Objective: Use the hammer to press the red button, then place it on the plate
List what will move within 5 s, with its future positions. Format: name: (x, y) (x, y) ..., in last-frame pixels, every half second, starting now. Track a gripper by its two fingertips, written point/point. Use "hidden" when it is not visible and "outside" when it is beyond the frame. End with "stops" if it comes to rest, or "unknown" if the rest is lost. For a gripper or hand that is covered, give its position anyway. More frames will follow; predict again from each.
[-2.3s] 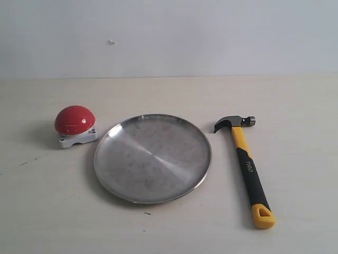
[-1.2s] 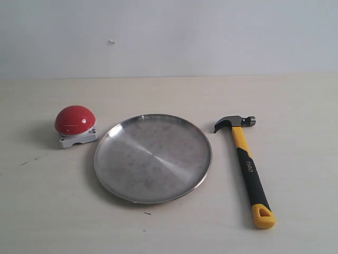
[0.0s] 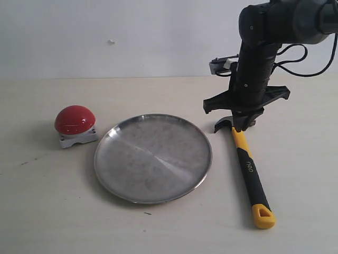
black and yellow claw hammer: (247, 169) (247, 169) (247, 169) (247, 169) (249, 169) (250, 169) (263, 27) (293, 4) (264, 32) (230, 74) (223, 88)
robot's right gripper: (238, 130)/(242, 129) (223, 139)/(249, 134) (224, 144)/(250, 140) (224, 146)/(250, 142) (224, 147)/(249, 142) (230, 145)/(243, 143) outside outside outside (223, 34)/(238, 34) (213, 75)/(226, 74)

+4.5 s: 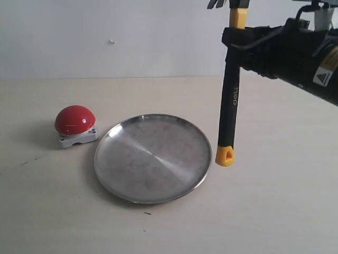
black and yellow claw hammer: (230, 74) (223, 88) (216, 95) (212, 90) (211, 84) (212, 83) (216, 83) (219, 86) (217, 87) stops
robot's left gripper: outside outside outside outside outside outside outside (69, 94)/(90, 94) (175, 111)/(213, 127) (191, 122)/(227, 137) (208, 130)/(224, 135)
robot's right gripper: (223, 34)/(238, 34) (213, 75)/(226, 74) (210, 60)/(222, 60) (203, 58)/(216, 55) (203, 55)/(216, 52) (204, 52)/(216, 50) (213, 48)/(224, 49) (216, 52)/(227, 53) (213, 53)/(224, 55) stops

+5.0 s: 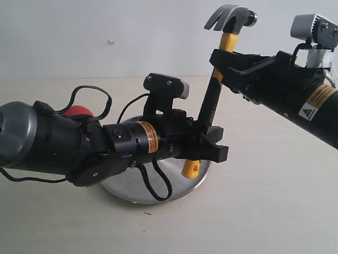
black and yellow claw hammer: (215, 87) (204, 80) (192, 73) (164, 72) (112, 80) (59, 88) (15, 84) (1, 84) (19, 114) (30, 114) (27, 92)
robot's left gripper: (208, 130)/(224, 135) (211, 130)/(224, 135) (188, 103)/(201, 104) (162, 92)/(174, 93) (65, 123)/(79, 125) (23, 140)/(37, 141) outside/(11, 116) outside/(1, 119) (20, 133)/(34, 133) (24, 162)/(37, 162) outside/(10, 85)
robot's right gripper: (212, 54)/(224, 55) (213, 55)/(224, 57) (207, 52)/(229, 55) (207, 52)/(229, 56) (209, 51)/(232, 56) (210, 53)/(232, 58) (213, 51)/(236, 56) stops

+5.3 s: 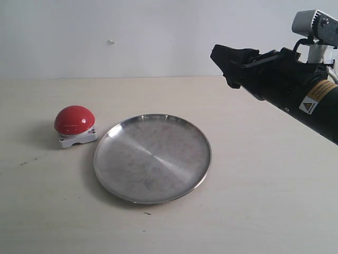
black and yellow claw hammer: hidden (13, 64) (24, 109) (3, 65) (55, 72) (117, 93) (141, 113) (149, 125) (141, 135) (142, 137) (146, 141)
robot's left gripper: outside (15, 144)/(29, 145) (13, 139)/(27, 139) outside (55, 124)/(68, 126) (148, 134)/(158, 134) (150, 137)/(156, 131) (153, 149)/(161, 144) (144, 156)/(153, 152) (144, 160)/(153, 157) (147, 163)/(156, 161)

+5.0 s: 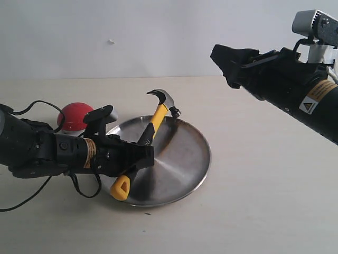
black and yellow claw hammer: (146, 141) (147, 143) (145, 145) (146, 151) stops
robot's left gripper: (147, 163)/(156, 161) (147, 165)/(156, 163) (139, 169)/(156, 166) (136, 157)/(153, 154) (118, 98)/(137, 97) (80, 100)/(80, 100) (6, 84)/(7, 84) outside outside outside outside

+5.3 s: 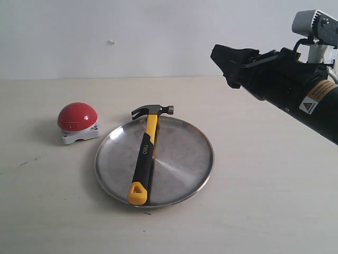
robot's right gripper: (213, 51)/(236, 56) (213, 51)/(236, 56) (213, 51)/(236, 56) (213, 51)/(236, 56) (283, 58)/(318, 54) outside outside outside outside outside outside

